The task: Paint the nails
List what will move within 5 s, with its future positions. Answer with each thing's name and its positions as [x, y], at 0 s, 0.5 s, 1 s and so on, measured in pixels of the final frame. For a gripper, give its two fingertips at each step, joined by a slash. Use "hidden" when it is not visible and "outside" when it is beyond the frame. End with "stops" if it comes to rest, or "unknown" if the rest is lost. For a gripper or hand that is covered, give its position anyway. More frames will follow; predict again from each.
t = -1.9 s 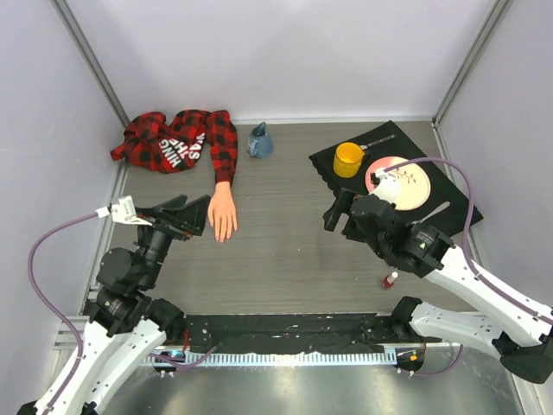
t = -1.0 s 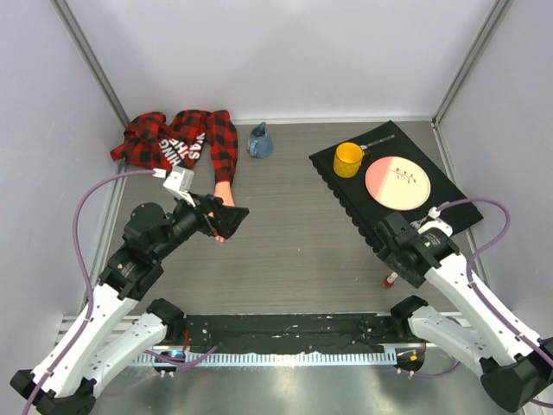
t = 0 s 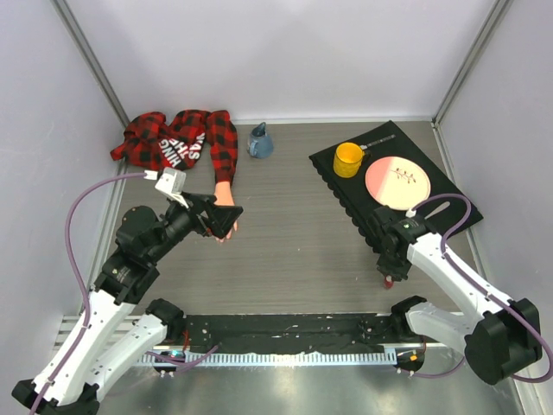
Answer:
red nail polish bottle with white cap: [390, 280] [369, 268] [321, 260] [291, 256] hidden [291, 256] hidden [291, 256] [291, 255] [285, 250] [279, 247]
robot's left gripper: [217, 197]/[242, 206] [229, 203]/[252, 210] [234, 215]/[255, 217] [219, 229]/[242, 229] [220, 227]/[244, 226] [257, 235]/[283, 243] [273, 244]/[294, 254] [283, 243]/[295, 250] [289, 246]/[294, 249] [287, 246]/[291, 248] [273, 225]/[278, 226]
robot's right gripper: [390, 277]/[394, 280] [370, 266]/[375, 267] [312, 257]/[316, 255] [295, 256]/[300, 254] [285, 258]/[303, 249] [328, 224]/[357, 224] [350, 233]/[378, 238] [348, 234]/[375, 239] [346, 235]/[373, 239] [336, 239]/[362, 241] [287, 273]/[304, 253]

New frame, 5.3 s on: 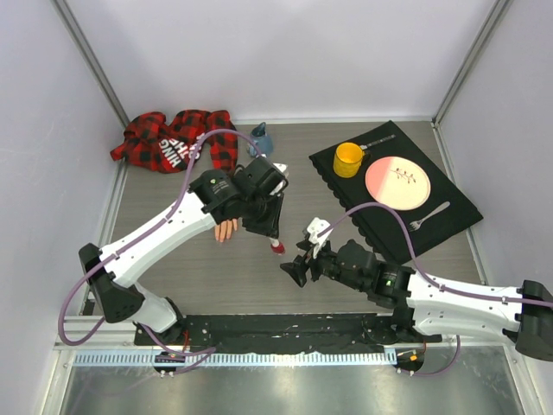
red nail polish bottle with white cap: [276, 246] [281, 250] [282, 250] [282, 250] [282, 250] [282, 249] [293, 235] [303, 225] [307, 230] [310, 262] [316, 234]
robot's left gripper: [272, 234]/[277, 235] [275, 238]/[279, 239] [275, 238]/[280, 239] [276, 237]/[281, 238] [276, 238]/[280, 239] [266, 233]/[284, 237] [268, 210]/[290, 219] [296, 210]/[307, 217] [316, 220]/[318, 221] [324, 262]/[323, 266] [294, 210]/[307, 234]
robot's right gripper: [282, 265]/[297, 245] [275, 264]/[285, 246] [276, 261]/[284, 248] [278, 259]/[283, 250] [276, 258]/[281, 248] [276, 256]/[280, 250] [288, 238]/[293, 234] [292, 235]/[297, 231] [296, 239]/[300, 234] [297, 282]/[296, 273] [303, 243]/[307, 237]

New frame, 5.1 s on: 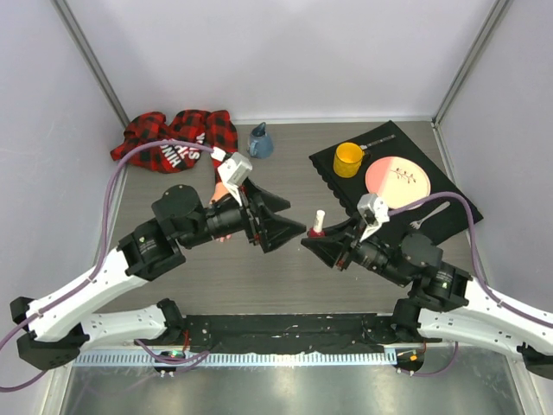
red nail polish bottle with white cap: [317, 227] [317, 237] [316, 260] [309, 233] [306, 216] [311, 233] [316, 256] [312, 247] [310, 214] [317, 232] [319, 244]
robot's left gripper: [292, 204]/[307, 226] [308, 211]/[322, 228] [328, 242]/[327, 258] [327, 240]/[328, 242] [301, 203]/[304, 204] [296, 212]/[318, 229] [316, 241]/[325, 265] [325, 238]/[326, 240] [303, 197]/[315, 201] [292, 210]/[312, 229] [324, 239]/[331, 259]
robot's right gripper: [302, 239]/[306, 233] [304, 244]/[308, 237] [302, 271]/[302, 262] [298, 258]/[300, 250] [292, 219]/[298, 215] [293, 245]/[297, 237] [299, 272]/[300, 264] [298, 259]/[300, 252] [300, 219]/[307, 214] [304, 240]/[309, 233] [303, 260]/[305, 252]

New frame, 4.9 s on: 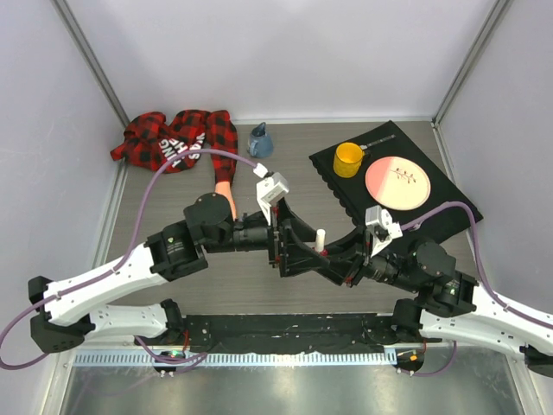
red nail polish bottle with white cap: [320, 247] [315, 227] [309, 209] [305, 221] [303, 236] [300, 207] [303, 204] [300, 223] [299, 224] [303, 200] [308, 210]
robot's left gripper: [321, 237]/[329, 260] [322, 220]/[324, 222] [296, 191]/[323, 204] [293, 213]/[309, 230] [310, 224]/[317, 235] [302, 188]/[305, 189] [279, 188]/[303, 196] [297, 215]/[306, 225] [305, 218]/[306, 219] [303, 190]/[307, 191] [293, 198]/[312, 211]
robot's right gripper: [303, 259]/[305, 252] [298, 237]/[302, 231] [302, 212]/[309, 208] [295, 241]/[298, 234] [292, 250]/[294, 244] [289, 211]/[296, 207] [292, 216]/[297, 211] [288, 241]/[290, 235] [286, 240]/[287, 235] [293, 210]/[299, 206] [297, 225]/[300, 219]

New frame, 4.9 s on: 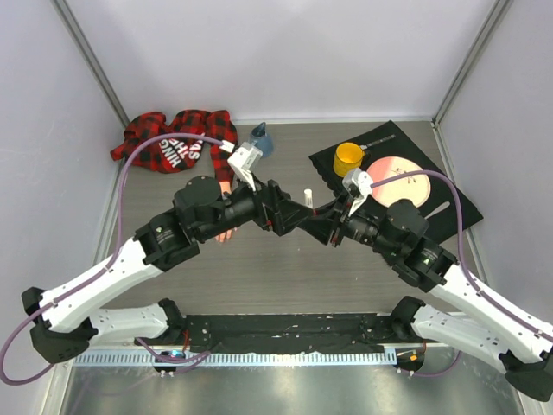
red nail polish bottle with white cap: [309, 207] [303, 220] [302, 192] [307, 190] [302, 207] [301, 204] [300, 182] [300, 194] [300, 203] [302, 185] [306, 185]
robot's left gripper: [291, 196]/[312, 209] [305, 207]/[312, 213] [302, 176]/[305, 177] [280, 173]/[305, 180] [288, 189]/[303, 198] [307, 191]/[309, 192] [298, 168]/[310, 169] [292, 180]/[305, 185] [305, 191]/[307, 192] [300, 168]/[305, 168] [301, 171]/[312, 169]
robot's right gripper: [297, 221]/[301, 215] [292, 233]/[293, 227] [292, 196]/[298, 192] [300, 197]/[305, 192] [294, 226]/[295, 220] [291, 218]/[293, 213] [294, 189]/[300, 186] [294, 205]/[297, 201] [291, 220]/[291, 215] [292, 192]/[297, 188] [299, 193]/[305, 189]

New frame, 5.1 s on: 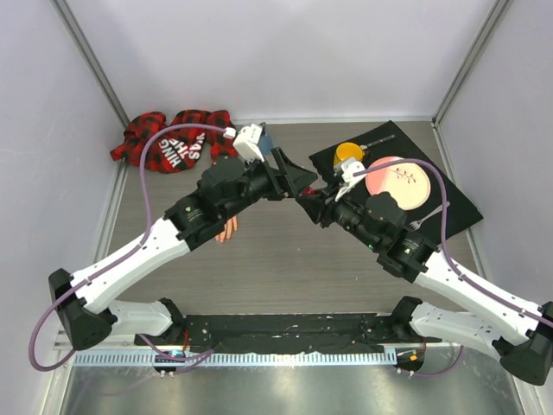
red nail polish bottle with white cap: [307, 186] [308, 196] [309, 206] [314, 181] [317, 190] [317, 197] [317, 194] [322, 183] [322, 196] [318, 197] [315, 193]
robot's left gripper: [297, 176]/[315, 174] [296, 192]/[306, 198] [315, 198]/[316, 199] [315, 171]/[321, 172] [307, 186]/[328, 199] [318, 196]/[324, 204] [322, 180]/[324, 180] [321, 171]/[327, 171] [294, 185]/[313, 195] [314, 199]/[319, 206] [320, 188]/[322, 189]
robot's right gripper: [299, 196]/[305, 192] [299, 221]/[302, 215] [297, 219]/[299, 213] [303, 189]/[310, 185] [306, 200]/[311, 195] [302, 221]/[304, 215] [305, 202]/[308, 197] [313, 191]/[320, 187] [310, 206]/[315, 200] [298, 225]/[300, 218] [298, 208]/[302, 203]

